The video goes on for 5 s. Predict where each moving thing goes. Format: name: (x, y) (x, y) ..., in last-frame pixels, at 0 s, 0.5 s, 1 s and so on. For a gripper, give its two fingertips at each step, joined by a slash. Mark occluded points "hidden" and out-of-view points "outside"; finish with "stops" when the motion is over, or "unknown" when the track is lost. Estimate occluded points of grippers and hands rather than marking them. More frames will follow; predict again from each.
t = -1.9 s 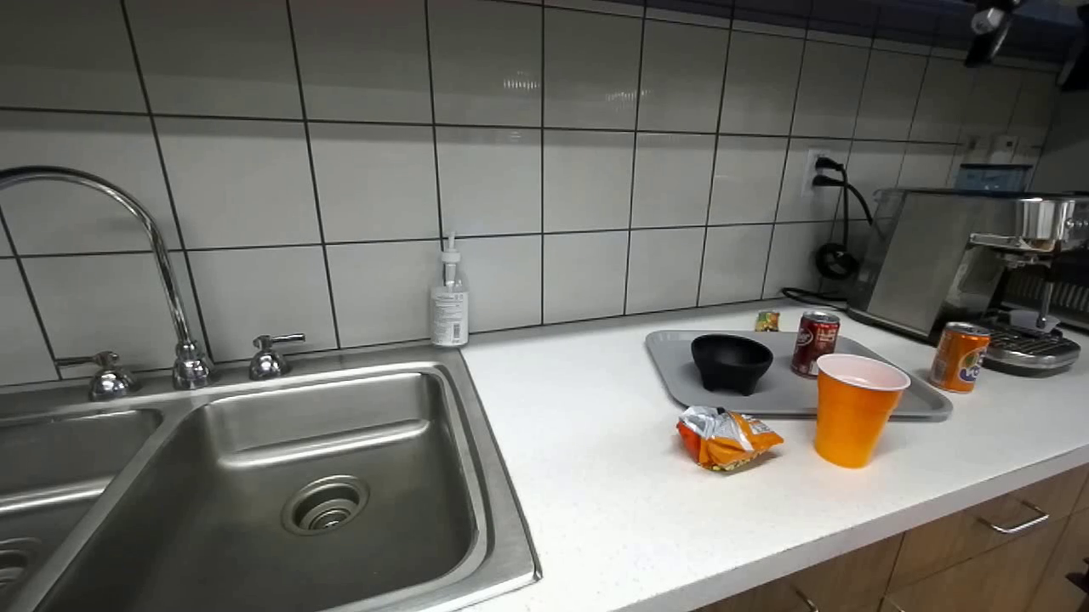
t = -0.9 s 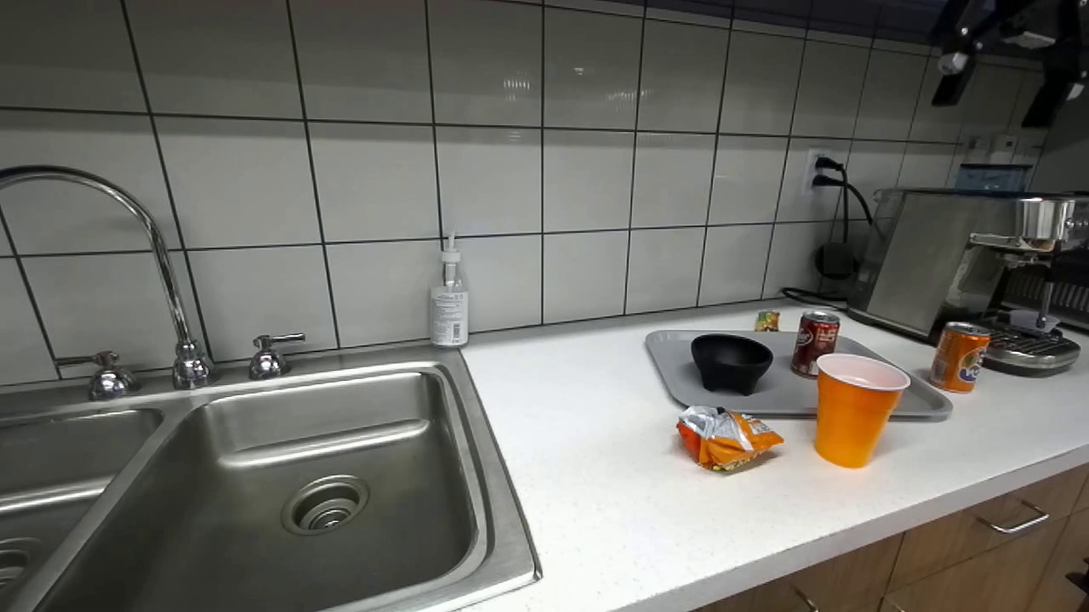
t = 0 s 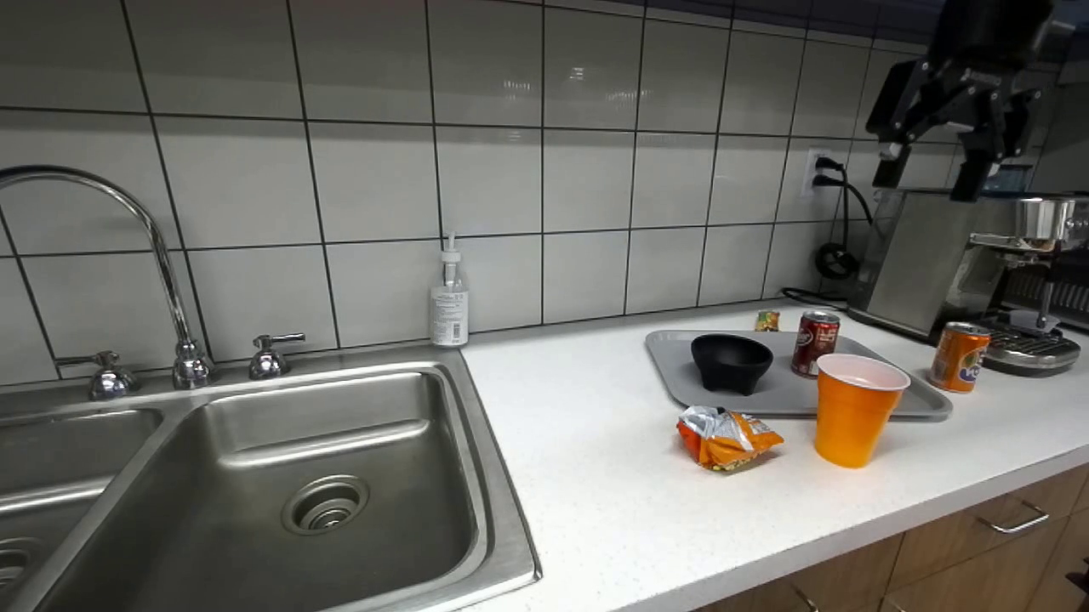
gripper: (958, 201)/(890, 189) (909, 238)/(846, 233) (877, 277)/(820, 277) (845, 301)/(792, 305) (808, 314)/(759, 321) (778, 324)/(734, 333) (760, 334)/(718, 344) (743, 341)/(703, 351) (732, 348)/(694, 360) (719, 355)/(689, 365) (706, 360)/(697, 363)

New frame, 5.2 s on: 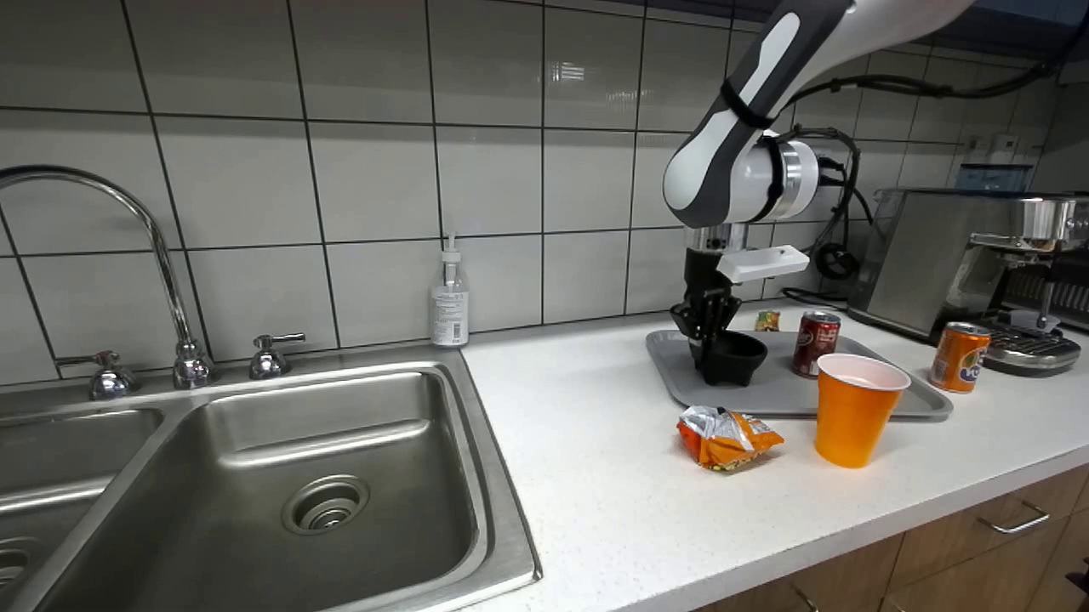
black bowl: (728, 357) (720, 357) (698, 354) (672, 349) (645, 362) (617, 378) (606, 388) (597, 396) stops
gripper: (702, 358)/(699, 359) (696, 357)/(693, 358) (672, 354)/(669, 356) (648, 349)/(645, 350) (620, 366)/(617, 368) (589, 387)/(586, 389) (576, 401)/(573, 404) (584, 384)/(563, 402) (615, 335)/(580, 360) (655, 310)/(619, 331) (696, 293)/(659, 310)

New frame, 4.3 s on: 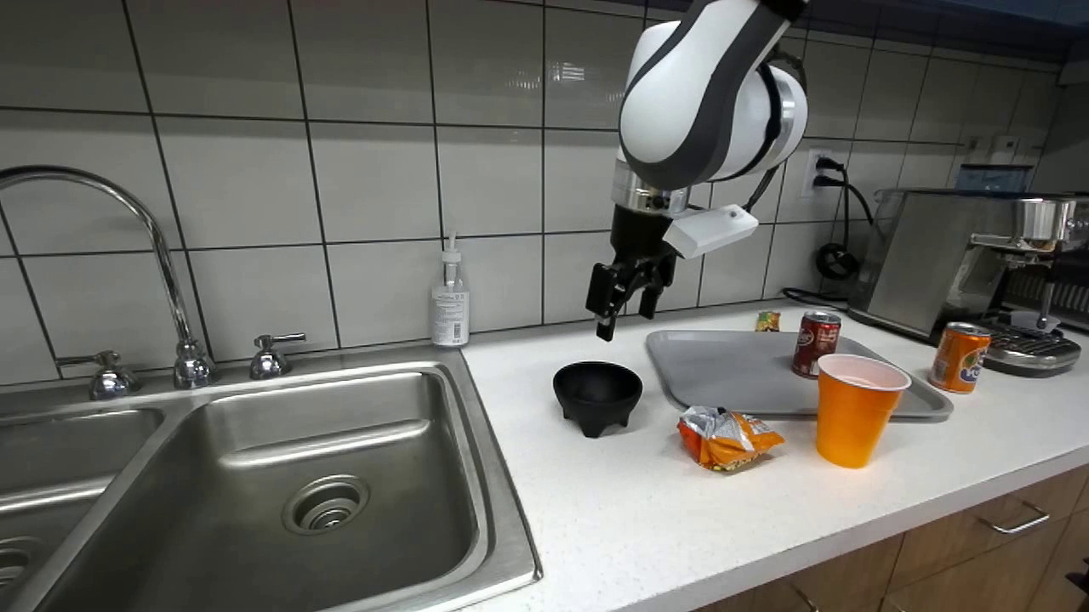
gripper: (642, 316)/(606, 338) (683, 299)/(647, 318) (722, 284)/(683, 299) (772, 280)/(730, 291) (815, 277)/(769, 285) (841, 284)/(793, 290) (847, 300)/(798, 305) (841, 315)/(793, 320) (836, 326)/(790, 331) (827, 332)/(796, 334) (816, 327)/(785, 330)

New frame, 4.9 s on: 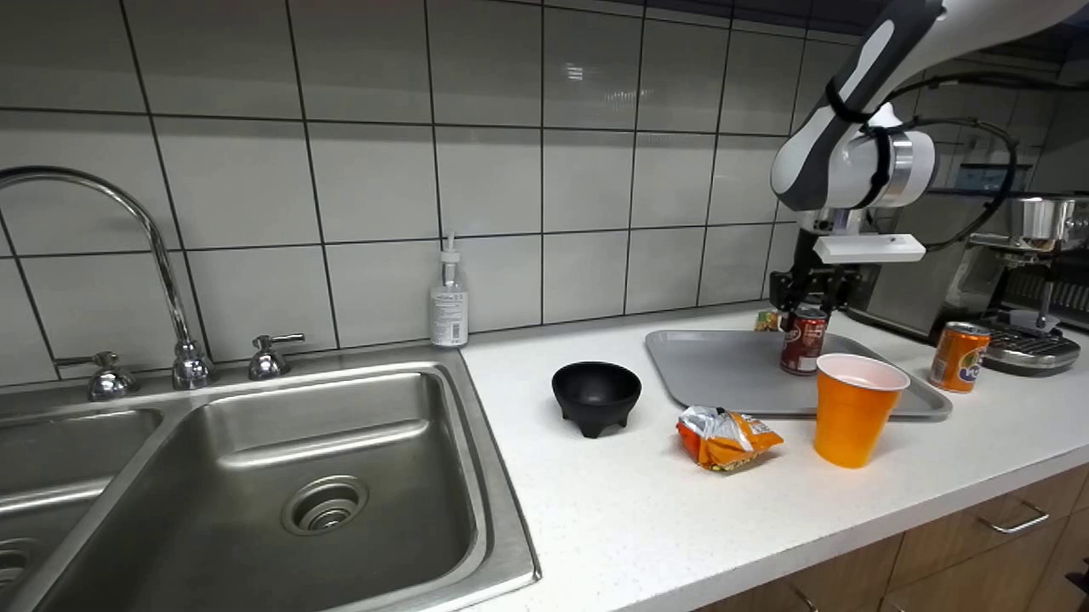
dark red soda can: (803, 340) (769, 329) (734, 324) (700, 328) (666, 334) (636, 341) (623, 346) (623, 349) (626, 352) stops
gripper: (819, 328)/(788, 331) (788, 316)/(758, 318) (750, 310)/(721, 313) (714, 315)/(686, 318) (679, 320)/(651, 323) (646, 328)/(618, 333) (633, 333)/(605, 339) (634, 335)/(606, 342) (636, 338)/(609, 344) (644, 333)/(608, 341) (652, 316)/(611, 325)

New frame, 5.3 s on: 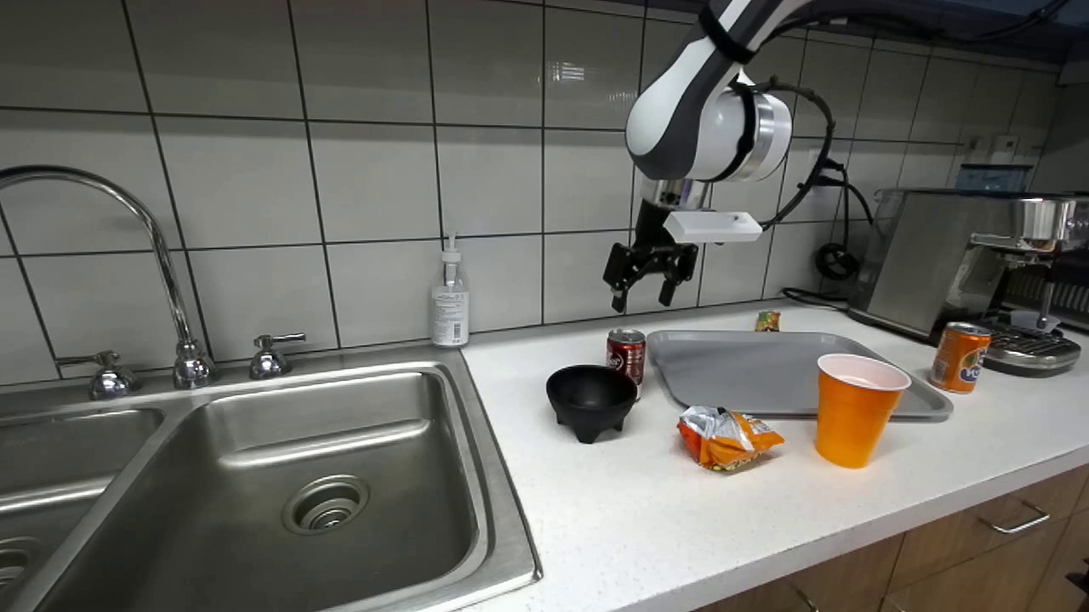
gripper: (661, 303)/(619, 311) (692, 286)/(650, 293) (734, 281)/(691, 288) (770, 284)/(725, 290) (794, 295)/(756, 303) (817, 317)/(787, 327) (816, 340)/(796, 355) (805, 351)/(791, 367) (804, 358)/(791, 375) stops

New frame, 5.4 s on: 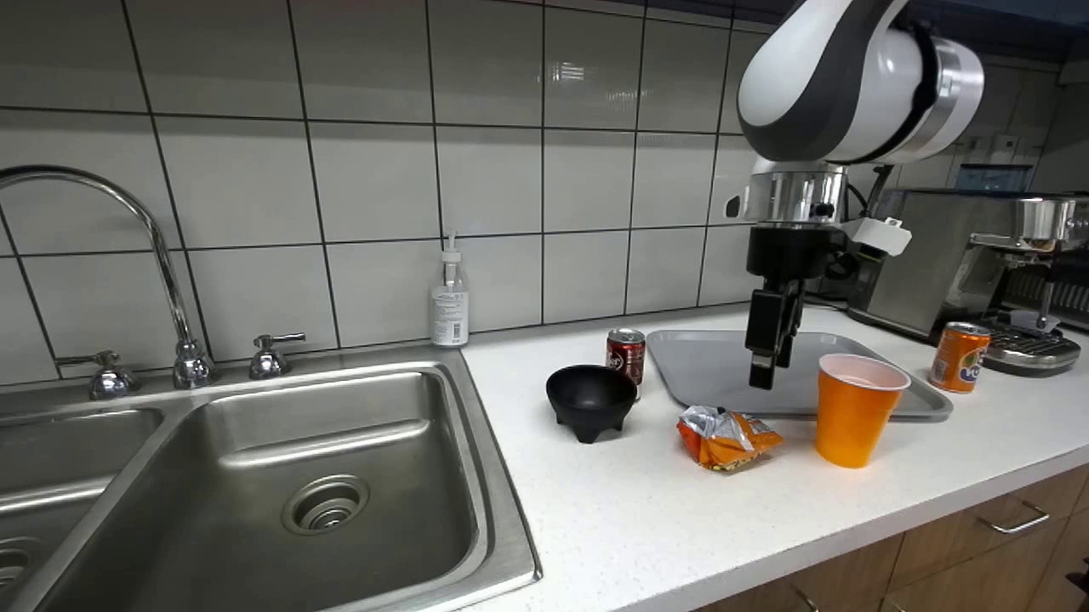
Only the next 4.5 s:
gripper: (776, 366)/(764, 387) (760, 372)/(749, 394) (747, 376)/(737, 400) (745, 379)/(733, 404) (742, 386)/(727, 412) (740, 391)/(722, 417) (735, 392)/(717, 417) (729, 404)/(721, 416) (724, 411)/(724, 411) (721, 404)/(721, 405)

